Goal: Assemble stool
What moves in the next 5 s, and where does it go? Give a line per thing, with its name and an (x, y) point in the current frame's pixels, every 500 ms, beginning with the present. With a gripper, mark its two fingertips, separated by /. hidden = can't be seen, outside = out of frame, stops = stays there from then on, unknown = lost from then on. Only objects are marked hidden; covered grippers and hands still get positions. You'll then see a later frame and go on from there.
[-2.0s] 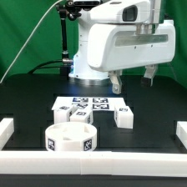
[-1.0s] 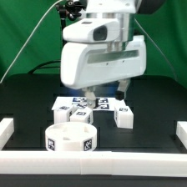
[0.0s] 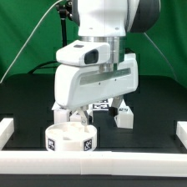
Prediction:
round white stool seat: (71, 138) (71, 138) (70, 138) (74, 138) (79, 138) (86, 138) (119, 139) (139, 143) (158, 146) (159, 147) (157, 147)
gripper: (88, 124)/(110, 116) (88, 130)/(110, 122) (85, 136)/(107, 127) (89, 135)/(102, 129) (95, 132)/(96, 132) (98, 132)/(99, 132) (137, 133)/(138, 133) (165, 140)/(166, 139) (176, 141)/(176, 140) (168, 143)/(174, 140) (158, 128)/(178, 120)

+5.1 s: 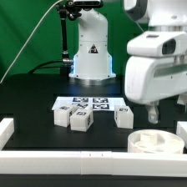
gripper: (157, 122)/(178, 114) (125, 106)/(147, 101) (120, 106)/(145, 102) (113, 109)/(144, 108) (111, 110)/(142, 110) (108, 108)/(138, 109) (108, 108)/(137, 110) (106, 108)/(134, 109) (112, 109)/(141, 109) (112, 113)/(141, 113) (112, 119)/(140, 119)

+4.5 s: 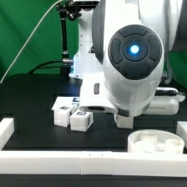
white stool leg with tags: (124, 116) (124, 116) (124, 116) (132, 103) (138, 99) (142, 102) (141, 100) (149, 100) (157, 97) (164, 98) (171, 102)
gripper: (112, 113)/(141, 113) (112, 119)/(140, 119) (119, 119)/(133, 119) (125, 104)/(140, 104) (128, 102)/(143, 102) (135, 99)/(152, 98) (133, 99)/(150, 97) (132, 96)/(151, 94) (147, 82)/(166, 80) (168, 79)/(185, 78) (180, 80)/outside

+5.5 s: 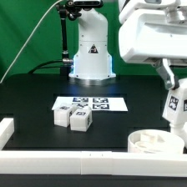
white stool leg with tags: (179, 105) (179, 110) (179, 114) (177, 116) (176, 119) (176, 122) (177, 124) stops
gripper: (176, 88)/outside (175, 93)/outside (179, 96)/outside (175, 100)/outside (171, 105)/(185, 105) (172, 107)/outside (167, 107)/outside (167, 93)/outside (167, 94)/outside (169, 97)/outside (177, 99)/outside

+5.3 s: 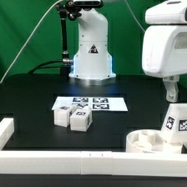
round white stool seat: (154, 147) (154, 147) (154, 147) (154, 147) (154, 147) (154, 147) (152, 146) (152, 146) (152, 146) (158, 146) (164, 147)
white stool leg with tags: (177, 124) (177, 124) (177, 124) (177, 124) (177, 124) (176, 124) (175, 126) (174, 126) (174, 126) (177, 126) (180, 126)
gripper: (176, 100)/outside (182, 106)/(185, 98) (182, 109)/(175, 100) (185, 116)/(168, 106) (182, 119)/(168, 110) (177, 117)/(169, 112) (171, 117)/(172, 112) (167, 116)/(176, 113) (165, 115)/(181, 114) (171, 115)/outside (175, 114)/outside

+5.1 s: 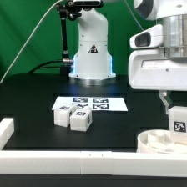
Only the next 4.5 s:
gripper: (175, 114)/outside (182, 113)/outside (185, 113)/outside outside (182, 101)/outside (178, 101)/outside (177, 103)/outside (181, 105)/outside (182, 107)/outside (185, 112)/outside

